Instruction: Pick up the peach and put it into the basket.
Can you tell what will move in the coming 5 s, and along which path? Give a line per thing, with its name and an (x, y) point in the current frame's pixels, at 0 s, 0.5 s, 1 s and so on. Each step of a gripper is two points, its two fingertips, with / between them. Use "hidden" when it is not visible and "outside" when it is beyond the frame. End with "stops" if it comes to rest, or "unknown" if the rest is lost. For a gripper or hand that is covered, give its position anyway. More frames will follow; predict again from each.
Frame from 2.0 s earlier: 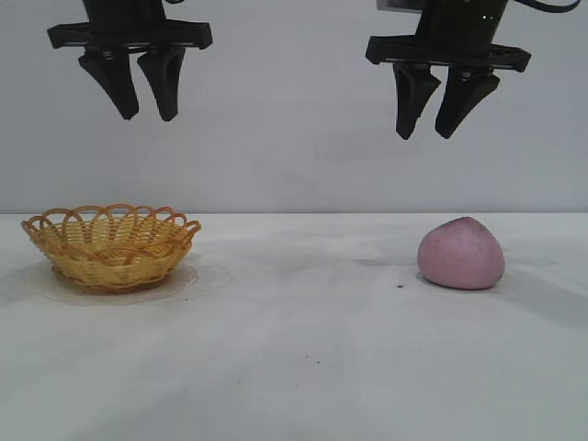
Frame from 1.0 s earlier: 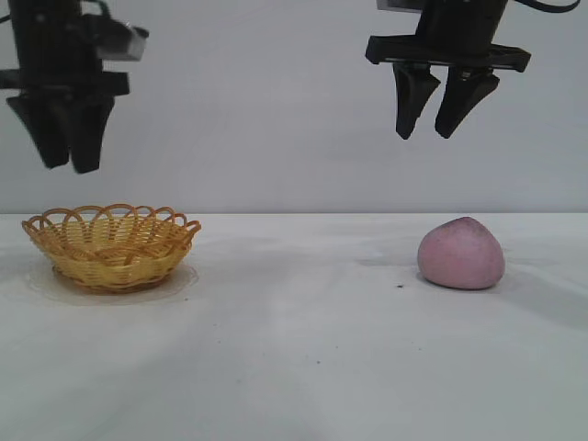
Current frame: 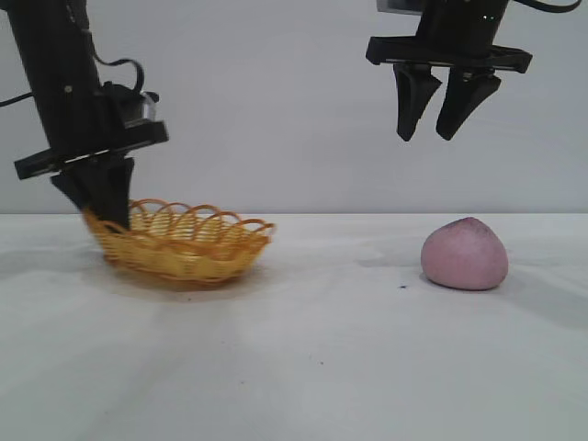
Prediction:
yellow wicker basket: (178, 243) (265, 216) (272, 266) stops
pink peach: (460, 255) (460, 255) (460, 255) (460, 255) (460, 255) (460, 255) (460, 255) (460, 255) (460, 255) (434, 223) (373, 152)
left gripper: (108, 234)/(122, 232) (173, 239)/(180, 222) (163, 276)/(203, 243) outside outside outside outside outside outside outside outside
right gripper: (406, 141)/(447, 140) (410, 144)/(451, 143) (410, 144)/(451, 143) (407, 144)/(448, 144) (404, 143)/(446, 144) (404, 143)/(445, 144) (400, 142)/(442, 144) (396, 142)/(439, 144) (409, 152)/(452, 155) (408, 159)/(447, 158) (365, 119)/(393, 113)

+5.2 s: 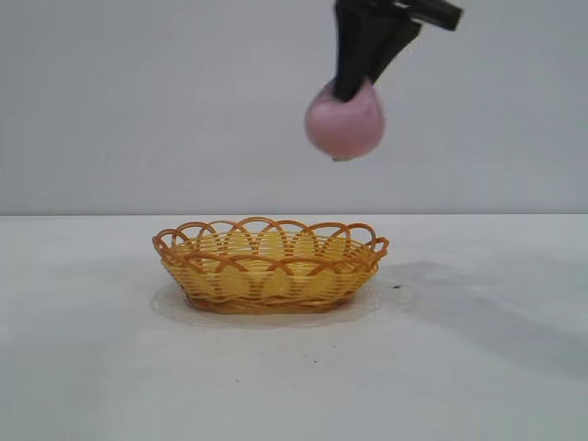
pink peach: (345, 118) (290, 209) (276, 251) stops
right gripper: (344, 100)/(367, 92) (286, 192)/(310, 184) (270, 188)/(311, 185) (402, 112)/(461, 110) (527, 108)/(575, 105) outside outside outside outside outside outside

